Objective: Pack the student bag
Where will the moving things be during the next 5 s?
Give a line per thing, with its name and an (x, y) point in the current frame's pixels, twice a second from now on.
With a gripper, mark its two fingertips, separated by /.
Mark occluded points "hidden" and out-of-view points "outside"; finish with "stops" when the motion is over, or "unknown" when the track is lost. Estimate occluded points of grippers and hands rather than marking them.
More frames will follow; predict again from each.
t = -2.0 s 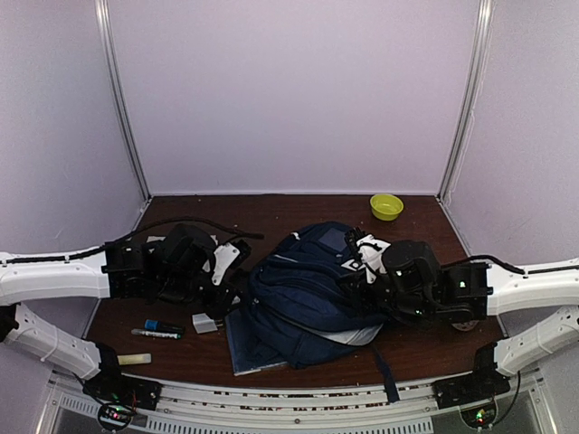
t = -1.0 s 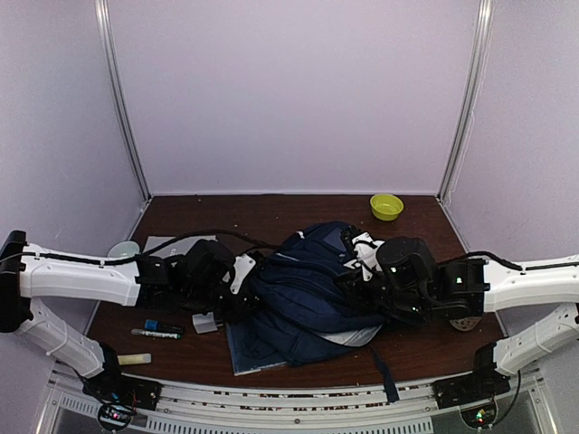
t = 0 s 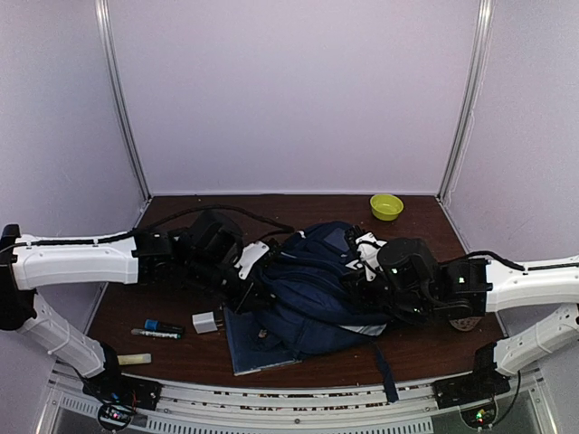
navy blue backpack: (324, 291) (329, 296) (335, 300) (333, 299) (331, 298) (331, 300) (330, 304) (333, 314) (337, 316) (340, 317) (344, 318)
left gripper: (273, 303)/(275, 299) (252, 296)/(254, 293) (252, 299)/(253, 295) (250, 288)/(252, 284) (247, 285)/(249, 281) (245, 293)/(247, 289) (240, 306)/(243, 302) (244, 311)/(247, 308) (251, 314)/(253, 310) (258, 315)/(260, 311) (264, 316)/(266, 313)
right gripper: (341, 282)/(343, 278) (344, 291)/(345, 288) (344, 297)/(346, 293) (342, 298)/(344, 294) (339, 299)/(341, 295) (343, 299)/(345, 296) (347, 300)/(348, 296) (356, 310)/(358, 305) (350, 327)/(347, 317) (330, 336)/(319, 320) (301, 339)/(290, 325)

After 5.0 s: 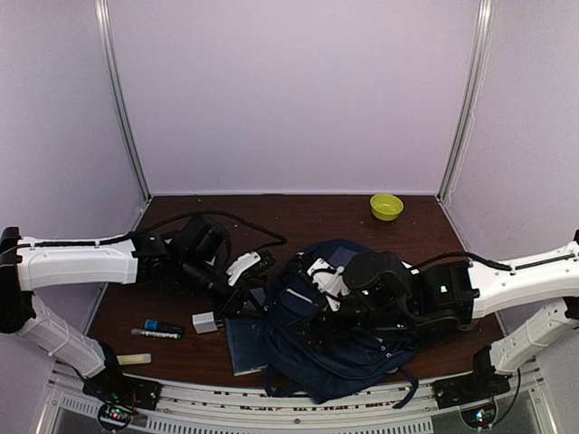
navy blue backpack: (344, 318) (346, 319) (346, 321) (347, 324) (348, 325) (348, 325) (347, 325) (348, 325) (357, 321) (373, 312) (373, 312)
patterned mug with orange interior: (471, 307) (471, 307) (471, 307) (471, 307) (471, 307) hidden hidden hidden hidden (488, 304) (488, 304)
left gripper: (264, 316)/(266, 313) (266, 316)/(268, 313) (265, 320)/(267, 316) (267, 313)/(268, 310) (267, 305)/(269, 301) (265, 296)/(268, 291) (261, 299)/(268, 291) (270, 325)/(277, 309) (291, 317)/(295, 307) (310, 301)/(313, 294) (259, 303)/(277, 285)
right gripper: (300, 339)/(289, 325) (288, 336)/(280, 325) (289, 331)/(287, 327) (293, 334)/(291, 330) (297, 334)/(295, 330) (300, 329)/(298, 325) (302, 326)/(300, 322) (308, 323)/(306, 319) (316, 315)/(314, 312) (338, 302)/(337, 298) (337, 306)/(331, 298)

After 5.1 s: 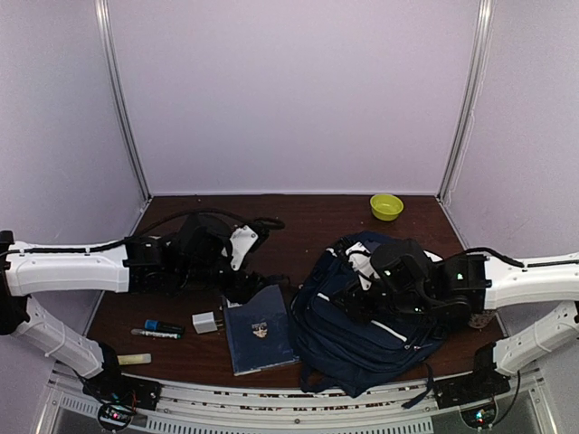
navy shrink-wrapped notebook: (260, 329) (260, 329) (260, 329) (260, 329) (260, 329) (260, 329) (264, 327) (271, 323) (276, 319) (273, 314) (260, 307)
white charger block: (205, 322) (205, 322) (205, 322) (196, 323) (180, 324) stops
left gripper: (249, 303)/(270, 283) (222, 318)/(229, 300) (232, 324)/(236, 308) (235, 327)/(236, 312) (224, 324)/(224, 310) (238, 321)/(234, 310) (246, 313)/(241, 311) (250, 306)/(246, 310) (253, 300)/(249, 304) (258, 287)/(256, 290) (255, 277)/(253, 281)
right gripper: (337, 307)/(330, 297) (279, 295)/(267, 280) (274, 309)/(264, 295) (273, 319)/(263, 305) (273, 319)/(263, 305) (273, 313)/(264, 299) (272, 302)/(266, 288) (273, 297)/(267, 284) (274, 293)/(269, 282) (271, 286)/(266, 279) (265, 275)/(260, 268)

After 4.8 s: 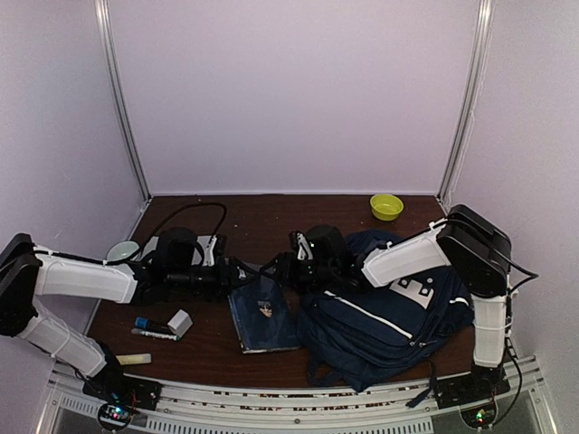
navy shrink-wrapped notebook: (264, 307) (255, 307) (260, 282) (267, 260) (281, 261) (291, 256) (290, 268) (292, 240) (292, 217) (296, 221) (286, 246)
left gripper: (259, 276)/(257, 279) (251, 279)/(249, 282) (259, 253)/(258, 254) (266, 227)/(264, 229) (281, 226)/(280, 228) (291, 221)/(289, 223) (290, 215)/(287, 215) (263, 231)/(255, 222) (258, 236)/(251, 229) (262, 244)/(258, 242) (256, 262)/(254, 262)
right gripper: (264, 276)/(260, 269) (267, 275)/(261, 266) (278, 261)/(274, 255) (319, 275)/(315, 266) (310, 264)/(310, 258) (304, 248)/(307, 248) (301, 258)/(303, 258) (304, 232)/(307, 232) (306, 208)/(309, 209) (317, 193)/(320, 195) (355, 219)/(365, 213)

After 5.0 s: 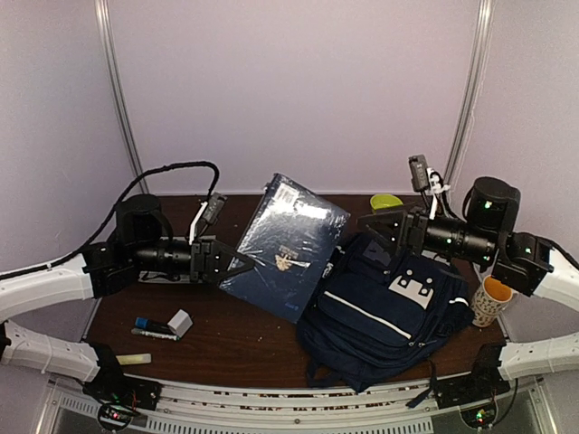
navy blue backpack: (379, 309) (379, 309) (379, 309) (379, 309) (378, 308) (371, 307) (365, 304) (363, 297) (361, 297) (362, 295) (361, 291)
navy shrink-wrapped notebook: (285, 248) (263, 275) (254, 278) (254, 280) (253, 281) (252, 281) (244, 284) (240, 293) (253, 304) (272, 307) (296, 303)
left gripper: (255, 264)/(253, 264) (242, 286)/(240, 287) (233, 290)/(231, 291) (233, 292)/(231, 293) (233, 293)/(231, 294) (230, 293)/(229, 294) (221, 297)/(219, 298) (216, 304)/(215, 305) (230, 310)/(228, 312) (249, 311)/(248, 313) (276, 306)/(274, 308)
right gripper: (358, 222)/(369, 215) (351, 318)/(344, 308) (365, 337)/(354, 325) (369, 338)/(358, 328) (368, 335)/(360, 329) (360, 318)/(356, 314) (361, 292)/(357, 289) (367, 275)/(363, 271) (362, 271)/(358, 268) (357, 268)/(353, 265) (354, 266)/(351, 263)

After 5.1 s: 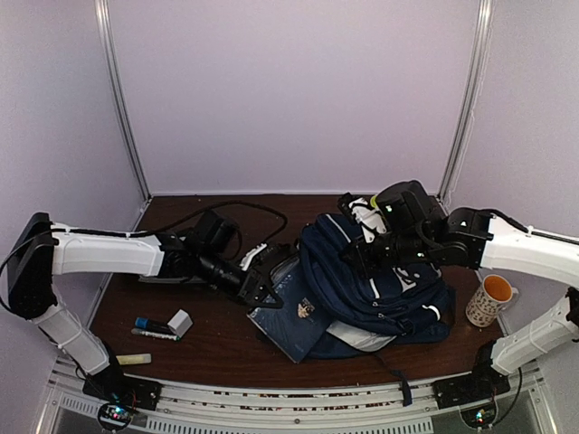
navy blue backpack: (361, 289) (357, 290) (353, 291) (350, 293) (348, 300) (348, 301) (349, 301) (352, 300) stops
navy shrink-wrapped notebook: (303, 302) hidden hidden (333, 294) (329, 303) (331, 303) (332, 303) (338, 301) stops
left gripper: (283, 304)/(281, 306) (303, 287)/(301, 289) (314, 277)/(313, 276) (306, 276)/(307, 268) (267, 269)/(274, 255) (223, 264)/(228, 248) (182, 261)/(186, 242) (162, 271)/(172, 257) (155, 288)/(172, 265) (154, 296)/(176, 265) (159, 289)/(177, 259)
right gripper: (354, 266)/(350, 262) (345, 261)/(343, 257) (340, 257)/(338, 253) (341, 257)/(339, 253) (344, 264)/(342, 261) (349, 263)/(347, 260) (352, 263)/(351, 260) (348, 270)/(346, 267) stops

